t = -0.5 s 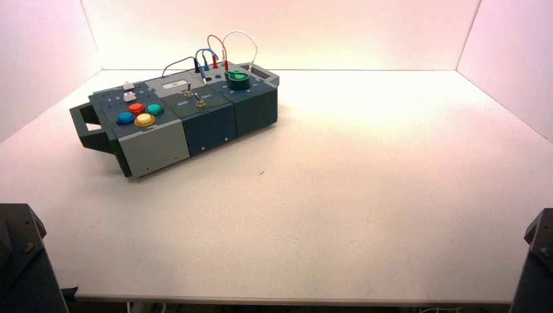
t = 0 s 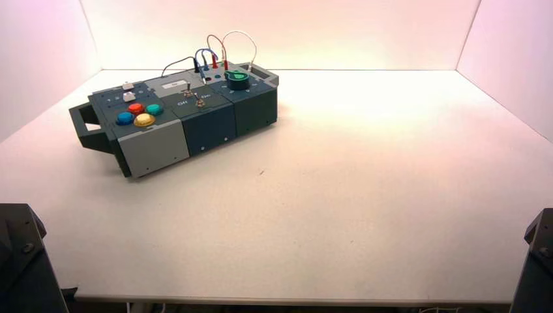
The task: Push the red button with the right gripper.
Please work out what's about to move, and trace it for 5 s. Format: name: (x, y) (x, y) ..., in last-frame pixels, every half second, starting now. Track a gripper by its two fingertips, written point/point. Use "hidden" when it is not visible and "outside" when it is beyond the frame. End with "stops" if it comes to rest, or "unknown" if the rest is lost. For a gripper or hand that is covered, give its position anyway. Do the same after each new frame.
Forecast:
robot's right gripper: outside outside (251, 7)/(251, 7) (155, 43)/(156, 43) (125, 70)/(125, 70) (120, 88)/(120, 88) (128, 98)/(128, 98) (139, 99)/(139, 99) (138, 98)/(138, 98) (129, 86)/(130, 86) (132, 92)/(133, 92)

